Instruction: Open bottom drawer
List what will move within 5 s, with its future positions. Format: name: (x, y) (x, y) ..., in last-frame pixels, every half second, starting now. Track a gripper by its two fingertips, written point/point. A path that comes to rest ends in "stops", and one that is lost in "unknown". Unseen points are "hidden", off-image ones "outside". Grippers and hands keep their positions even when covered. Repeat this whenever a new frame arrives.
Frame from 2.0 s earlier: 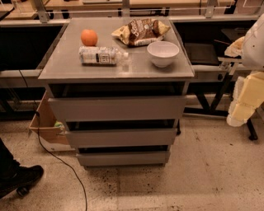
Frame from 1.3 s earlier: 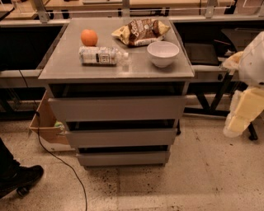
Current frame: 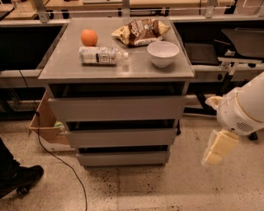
robot gripper with yellow fingers: (206, 101)/(206, 163) (190, 120)/(188, 177) (177, 136)/(172, 189) (165, 148)/(160, 199) (163, 153)/(156, 204) (161, 156)/(154, 205) (157, 162)/(148, 204) (146, 161)/(136, 196) (144, 159)/(133, 193) (143, 157)/(129, 189) (144, 156)/(129, 185)

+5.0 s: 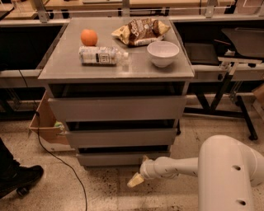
grey drawer: (123, 157) (123, 157) (123, 157) (123, 157) (123, 157) (123, 158) (123, 159) (123, 160) (123, 164) (123, 166) (123, 167)
robot gripper with yellow fingers: (144, 156)/(129, 185) (143, 152)/(127, 179) (142, 149)/(125, 174) (139, 147)/(124, 169) (132, 148)/(123, 162) (129, 151)/(124, 160) (127, 155)/(124, 162) (128, 156)/(125, 164) (130, 160)/(125, 172) (136, 164)/(128, 191) (139, 168)/(131, 200)

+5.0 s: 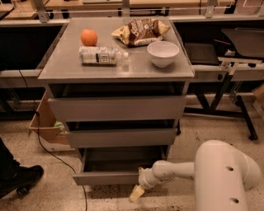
grey drawer: (123, 167) (123, 167) (123, 167) (123, 167) (123, 167) (123, 167) (123, 168) (123, 173) (123, 175) (124, 177) (124, 178)
robot gripper with yellow fingers: (139, 168)/(131, 200) (141, 163)/(132, 191) (138, 161)/(132, 180) (134, 161)/(131, 167) (130, 160)/(128, 162) (127, 160)/(126, 163) (125, 166)/(125, 168) (130, 175)/(129, 178) (133, 180)/(132, 183) (134, 182)/(133, 185) (136, 183)/(135, 186)

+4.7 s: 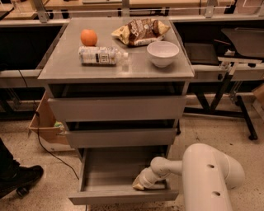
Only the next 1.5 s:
robot gripper with yellow fingers: (134, 183)/(133, 186) (136, 182)/(135, 185) (139, 182)/(138, 184) (140, 181)/(139, 184)

